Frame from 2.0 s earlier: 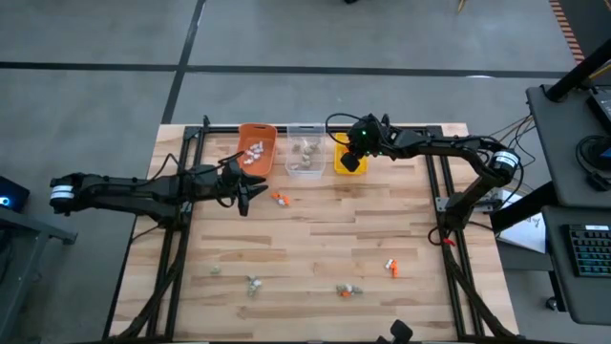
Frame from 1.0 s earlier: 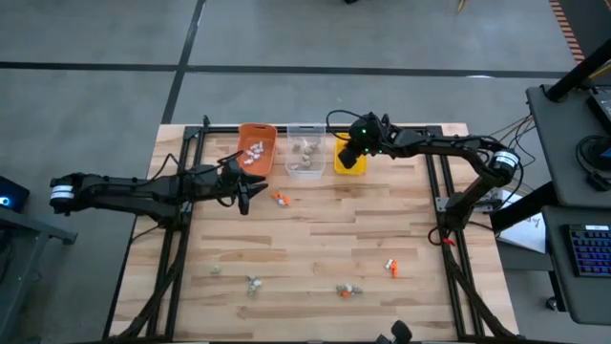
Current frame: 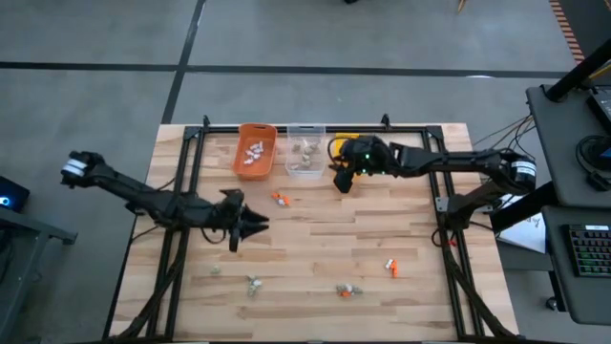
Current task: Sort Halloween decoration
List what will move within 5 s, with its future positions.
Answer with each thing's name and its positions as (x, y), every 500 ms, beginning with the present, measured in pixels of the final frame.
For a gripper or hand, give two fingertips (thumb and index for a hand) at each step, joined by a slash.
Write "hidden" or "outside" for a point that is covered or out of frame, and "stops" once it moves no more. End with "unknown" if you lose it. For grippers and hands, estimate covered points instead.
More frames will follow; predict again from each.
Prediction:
beige miniature skull: (216, 270) hidden hidden hidden hidden hidden hidden (240, 243) (248, 237) (261, 237) (263, 234)
robot's left gripper: (269, 221)/(269, 226) (231, 257)/(233, 264) (213, 270)/(214, 278) (212, 268)/(214, 275) (213, 266)/(216, 275) (214, 267)/(215, 271) (220, 266)/(220, 266) (241, 245)/(241, 246) (252, 237)/(252, 238) (263, 238)/(263, 238) (265, 235)/(265, 236)
robot's right gripper: (329, 166)/(333, 160) (324, 184)/(326, 177) (323, 187)/(325, 181) (323, 188)/(325, 181) (323, 188)/(325, 181) (322, 188)/(325, 181) (322, 189)/(325, 182) (316, 191)/(317, 184) (289, 217)/(288, 209) (279, 235)/(276, 225) (280, 238)/(276, 226)

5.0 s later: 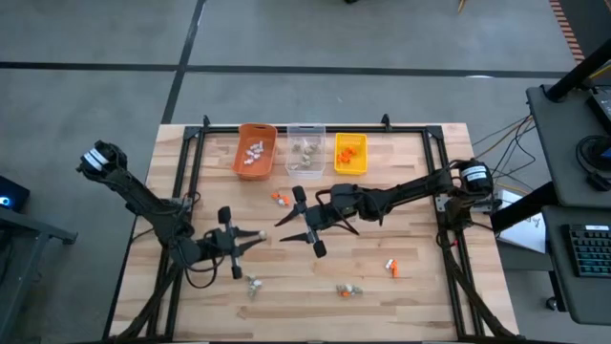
beige miniature skull: (263, 234) (264, 231) (265, 226) (267, 227) (268, 227) (268, 228) (268, 228) (268, 223) (269, 212) (287, 171) hidden
robot's left gripper: (265, 235)/(265, 236) (266, 232)/(266, 233) (268, 227)/(268, 228) (271, 228)/(271, 228) (271, 228)/(271, 229) (271, 227)/(271, 228) (271, 227)/(271, 229) (269, 222)/(272, 231) (266, 219)/(270, 229) stops
robot's right gripper: (280, 238)/(276, 226) (280, 238)/(276, 227) (275, 231)/(272, 219) (265, 234)/(262, 223) (265, 234)/(263, 224) (265, 233)/(263, 223) (264, 230)/(263, 225) (264, 225)/(263, 221) (266, 213)/(266, 208) (280, 178)/(281, 174) (305, 137)/(308, 133)

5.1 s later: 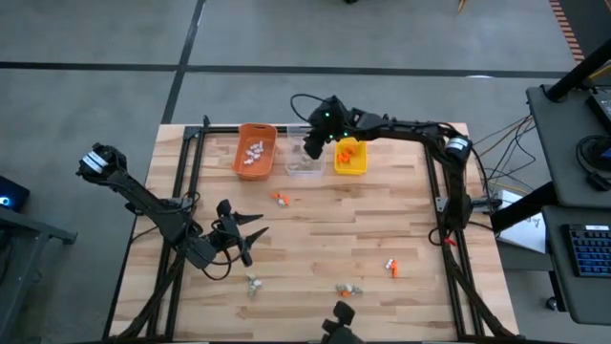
robot's left gripper: (263, 216)/(268, 227) (263, 216)/(268, 226) (263, 216)/(268, 226) (264, 211)/(269, 221) (265, 209)/(270, 219) (265, 209)/(269, 219) (265, 209)/(269, 219) (265, 209)/(269, 219) (265, 209)/(269, 219) (272, 224)/(274, 235) (279, 236)/(279, 247)
robot's right gripper: (305, 139)/(308, 134) (302, 142)/(307, 135) (306, 185)/(308, 177) (332, 227)/(334, 220) (379, 249)/(385, 242) (398, 268)/(397, 258) (391, 272)/(389, 263) (386, 267)/(386, 258) (381, 260)/(381, 257) (374, 253)/(374, 253) (321, 238)/(321, 238)

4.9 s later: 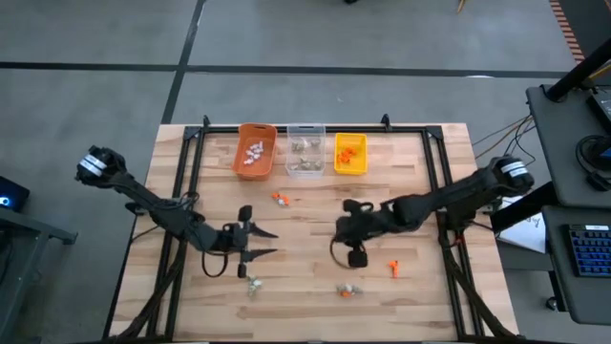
small white decoration: hidden (302, 246) (291, 251) (291, 247) (291, 246) hidden hidden hidden hidden hidden (244, 159)
robot's left gripper: (278, 238)/(278, 249) (286, 238)/(284, 253) (292, 248)/(288, 264) (293, 245)/(291, 255) (293, 244)/(293, 245) (288, 230)/(288, 230) (249, 155)/(249, 155) (248, 144)/(249, 145) (248, 145)/(252, 149) (261, 155)/(265, 160) (269, 191)/(270, 197)
robot's right gripper: (333, 239)/(332, 239) (301, 250)/(301, 250) (290, 249)/(290, 249) (290, 248)/(290, 248) (290, 245)/(289, 243) (290, 220)/(287, 213) (303, 176)/(306, 169) (302, 178)/(305, 171) (306, 181)/(309, 174) (305, 195)/(308, 189) (304, 211)/(307, 207)

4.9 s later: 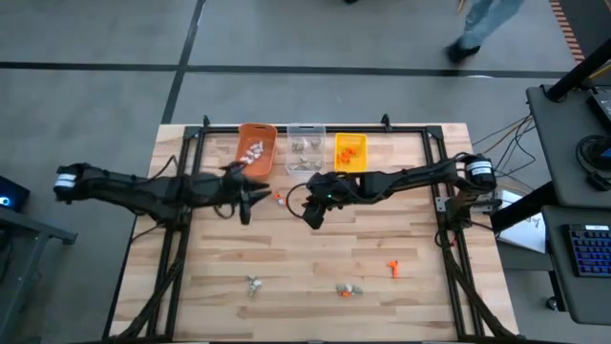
robot's left gripper: (269, 186)/(271, 191) (270, 198)/(272, 203) (275, 197)/(276, 203) stops
robot's right gripper: (303, 205)/(306, 200) (320, 256)/(322, 251) (359, 277)/(362, 271) (364, 287)/(368, 281) (369, 300)/(369, 293) (361, 295)/(362, 288) (360, 295)/(360, 288) (359, 295)/(360, 289) (359, 294)/(359, 292) (360, 281)/(361, 280) (329, 225)/(329, 224)

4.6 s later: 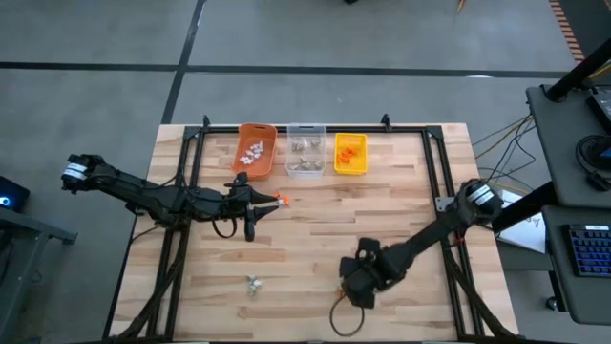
hand on the right: outside outside outside outside outside outside (436, 24)/(442, 28) (310, 53)/(316, 59) (185, 88)/(192, 94) (65, 173)/(73, 179) outside
robot's right gripper: (356, 274)/(356, 272) (318, 213)/(318, 211) (298, 149)/(299, 148) (309, 145)/(310, 144) (307, 147)/(311, 142) (300, 153)/(303, 148) (292, 187)/(294, 180) (291, 200)/(293, 194) (296, 202)/(298, 198) stops

